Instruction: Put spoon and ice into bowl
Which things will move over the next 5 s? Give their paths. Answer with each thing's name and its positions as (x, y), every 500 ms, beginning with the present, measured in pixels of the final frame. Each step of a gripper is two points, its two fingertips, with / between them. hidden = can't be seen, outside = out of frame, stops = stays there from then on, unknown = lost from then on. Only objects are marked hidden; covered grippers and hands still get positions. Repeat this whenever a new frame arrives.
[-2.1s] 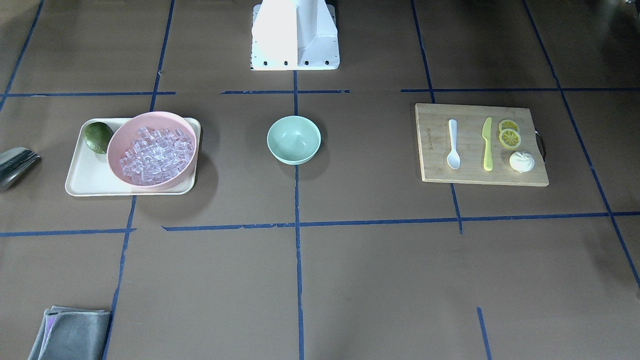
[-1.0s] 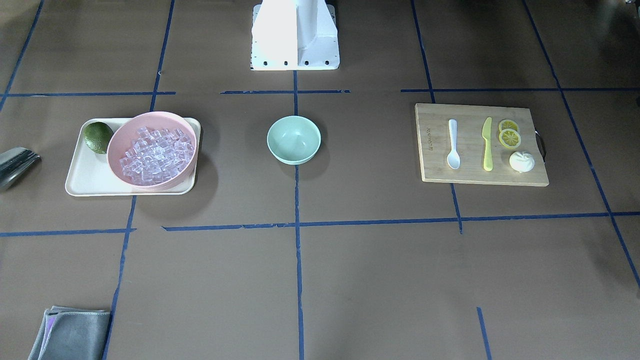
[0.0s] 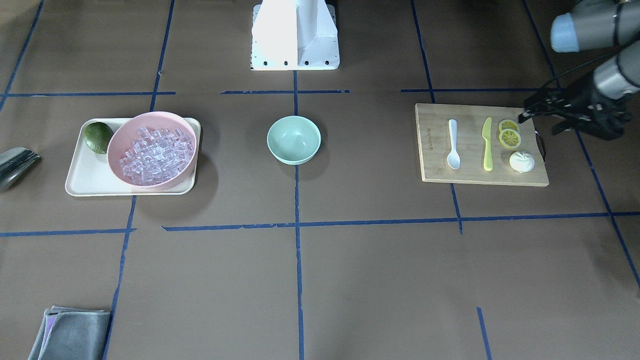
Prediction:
white plastic spoon: (453, 146) (453, 146) (453, 146) (453, 146) (453, 146) (453, 145) (452, 144) (433, 141) (410, 137) (377, 133) (320, 129)
robot's left gripper: (550, 132)/(519, 121) (488, 148)/(456, 140) (470, 150)/(439, 142) (466, 150)/(438, 143) (460, 149)/(442, 144) (458, 149)/(444, 145) (456, 147)/(446, 144) (453, 146)/(448, 144) (438, 138)/(432, 137) (374, 130)/(368, 129) (316, 130)/(311, 129)

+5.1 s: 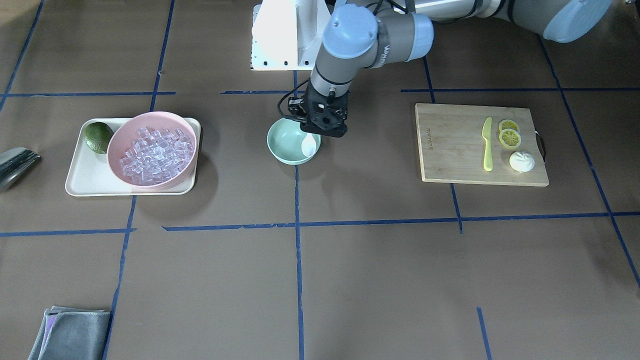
white plastic spoon: (313, 129) (306, 131) (299, 133) stops
robot's left gripper: (312, 131)/(306, 130) (300, 127)/(294, 126) (301, 126)/(290, 124) (310, 128)/(282, 122) (363, 147)/(332, 142) (438, 152)/(407, 145) (496, 145)/(465, 136) (501, 144)/(469, 135) stops
robot's right gripper: outside outside outside outside (18, 127)/outside (109, 144)/(73, 146) (181, 144)/(144, 146) (187, 145)/(153, 147) (179, 152)/(148, 152) (175, 155)/(149, 155) (168, 155)/(159, 155)

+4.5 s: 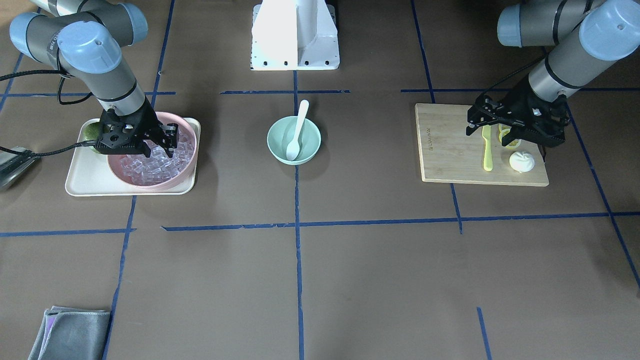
clear ice cube: (160, 153) (171, 148) (183, 143) (254, 130) (271, 135) (284, 143) (297, 150) stops
robot's left gripper: (501, 143)/(468, 134) (501, 143)/(469, 134) (504, 143)/(471, 133) (526, 142)/(493, 132) (531, 142)/(497, 131) (531, 142)/(497, 131) (558, 143)/(523, 131) (623, 148)/(585, 136) outside/(615, 136) outside/(616, 132) outside/(627, 126)
robot's right gripper: (175, 155)/(149, 155) (168, 155)/(159, 155) (193, 145)/(184, 146) (264, 131)/(255, 131) (296, 138)/(288, 137) (307, 133)/(278, 133) (235, 132)/(201, 130) (91, 138)/(54, 141) outside outside outside

